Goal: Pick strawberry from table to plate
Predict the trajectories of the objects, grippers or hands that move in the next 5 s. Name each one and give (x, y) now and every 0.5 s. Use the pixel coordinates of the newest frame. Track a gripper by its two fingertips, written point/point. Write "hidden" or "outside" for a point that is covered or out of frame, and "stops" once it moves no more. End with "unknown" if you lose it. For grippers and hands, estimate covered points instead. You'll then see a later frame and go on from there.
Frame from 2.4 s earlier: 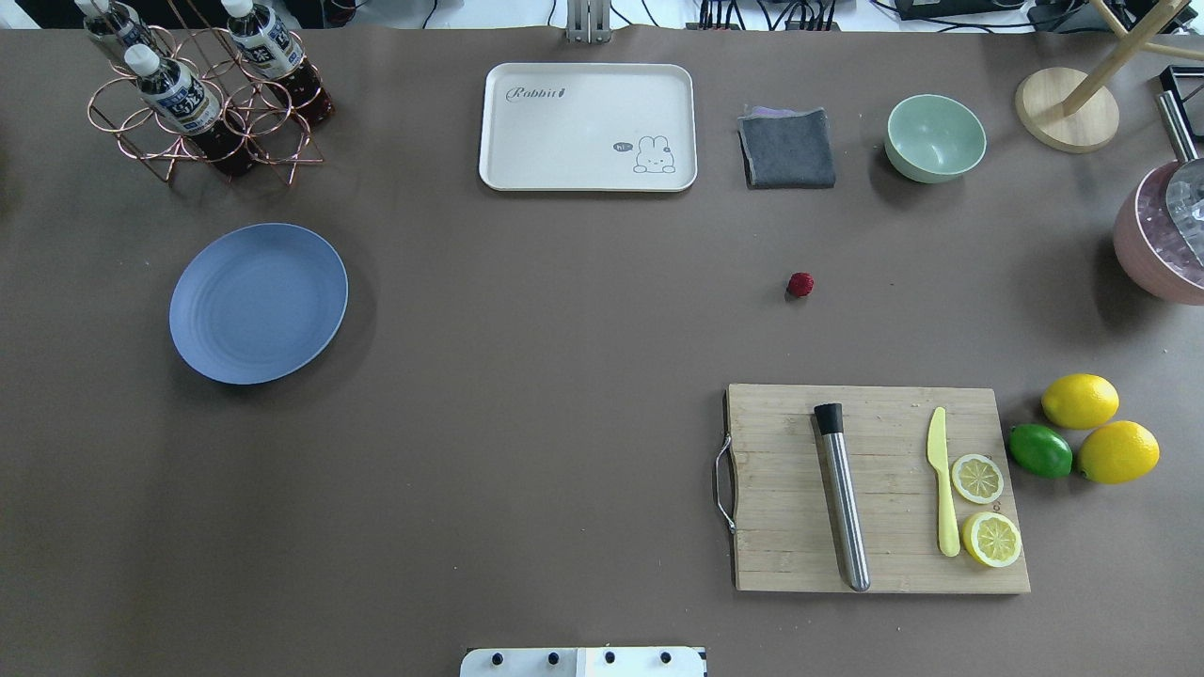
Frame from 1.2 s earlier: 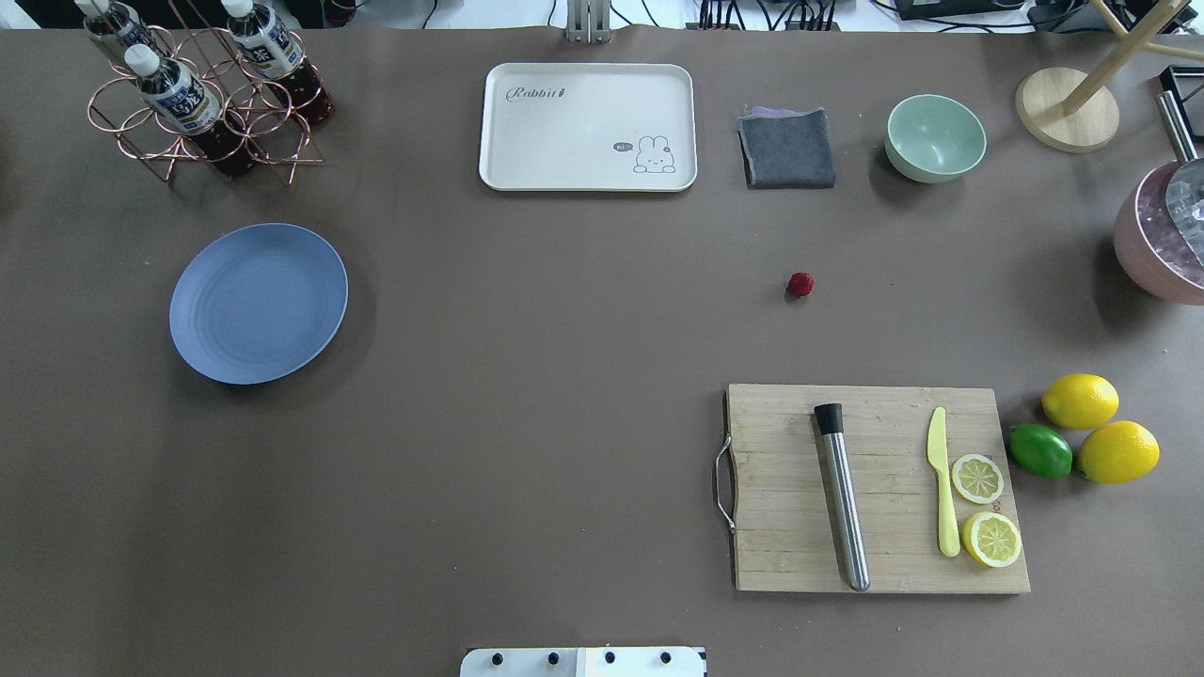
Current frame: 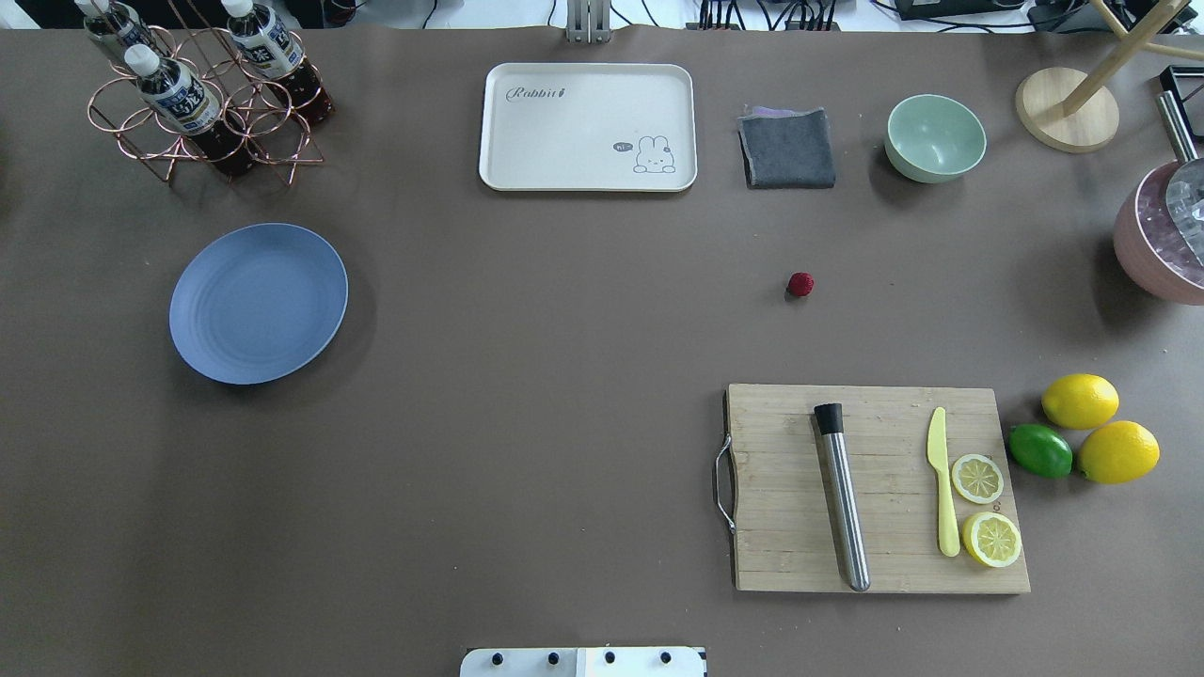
robot's left gripper: outside outside outside outside outside outside (15, 231)/(72, 233) (144, 270)/(195, 276) (168, 277)/(198, 280) (170, 277)/(198, 280) (194, 276)/(199, 277)
robot's right gripper: outside outside outside outside outside outside (1153, 238)/outside (1104, 249)/(1179, 235) stops

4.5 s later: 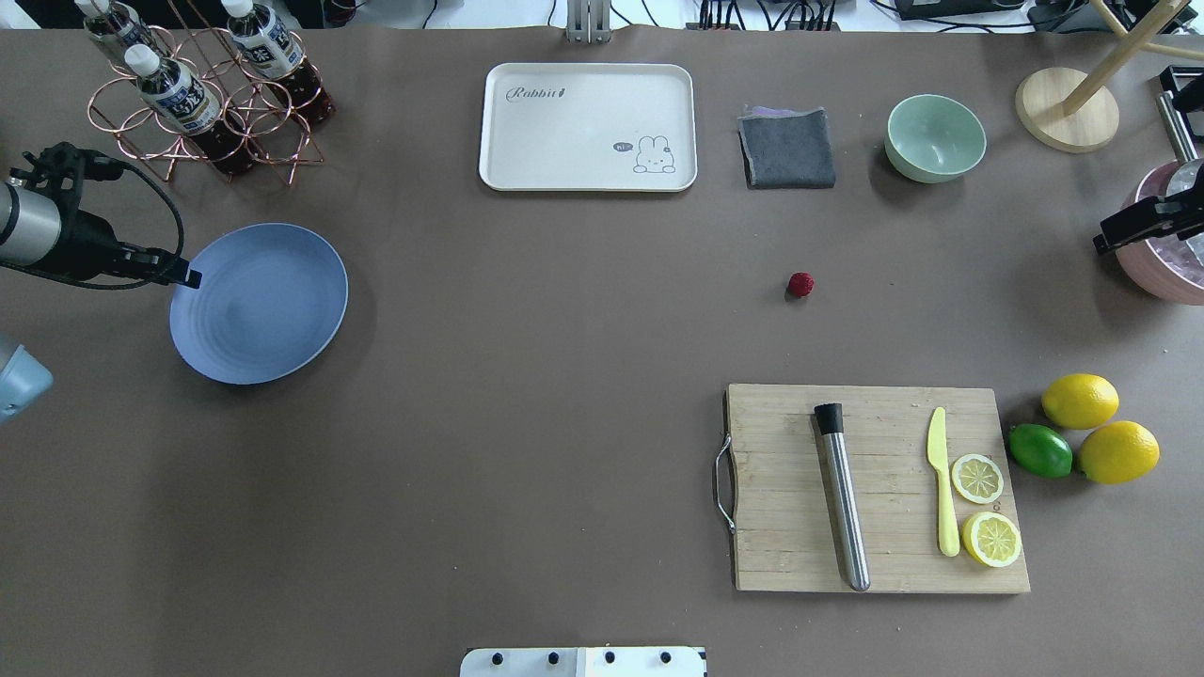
blue plate: (260, 305) (268, 305) (290, 284) (351, 239) (476, 241) (524, 263) (565, 286) (569, 292) stops
robot's left gripper: (169, 277)/(197, 280) (193, 277)/(199, 277) (208, 265)/(210, 265) (263, 231)/(265, 231) (384, 237)/(386, 237) (462, 267)/(463, 267) (480, 284)/(482, 284) (462, 286)/(492, 283) (331, 249)/(391, 248) (84, 207)/(144, 218) outside
robot's right gripper: (1100, 247)/(1174, 232) (1099, 246)/(1173, 232) (1099, 247)/(1173, 233) (1100, 248)/(1174, 233) (1100, 248)/(1174, 234) (1102, 252)/(1176, 238) (1102, 253)/(1176, 239) (1097, 249)/(1171, 236) (1026, 236)/(1099, 228) (877, 254)/(949, 252) (796, 271)/(865, 268)

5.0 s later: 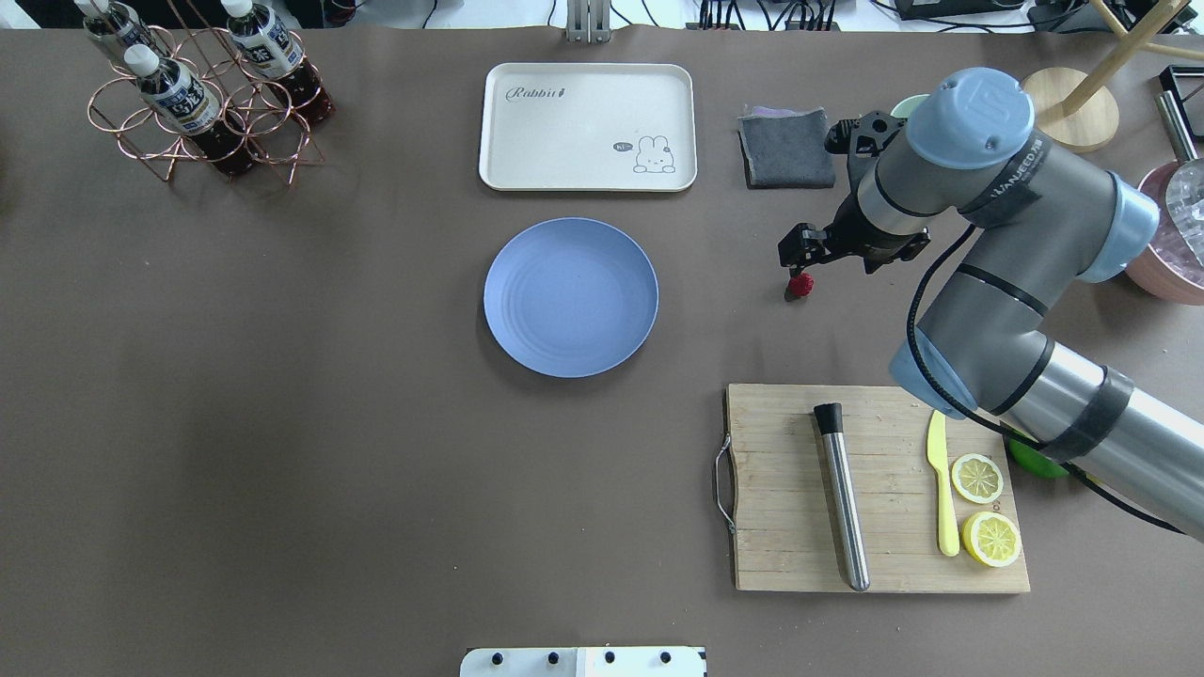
red strawberry: (800, 284) (800, 284) (799, 284) (791, 281) (783, 278) (702, 260) (621, 280) (579, 298) stops
robot's right gripper: (796, 271)/(864, 267) (781, 271)/(842, 266) (772, 279)/(827, 275) (774, 282)/(815, 280) (770, 275)/(793, 275) (689, 253)/(712, 256) (602, 276)/(626, 281) (568, 293)/(591, 298) stops

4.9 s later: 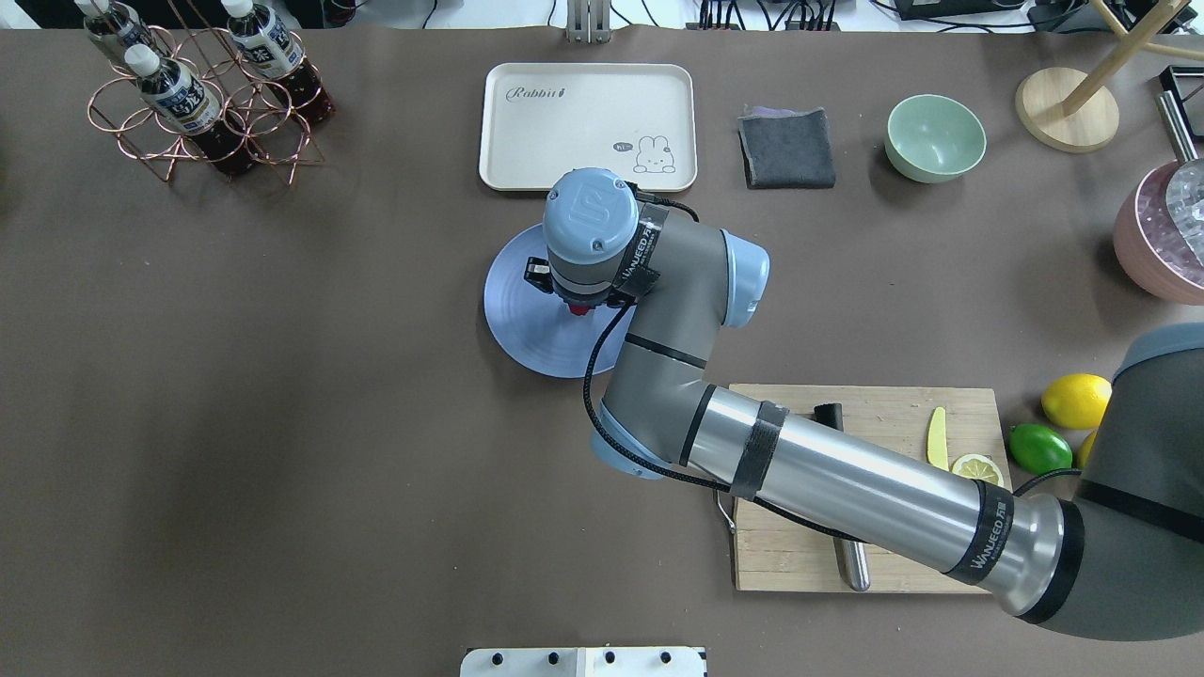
robot's right gripper: (570, 297)/(593, 302) (549, 289)/(600, 299) (572, 234)/(639, 247) (737, 186)/(811, 188) (904, 167)/(984, 160) (1146, 188)/outside outside outside outside stops

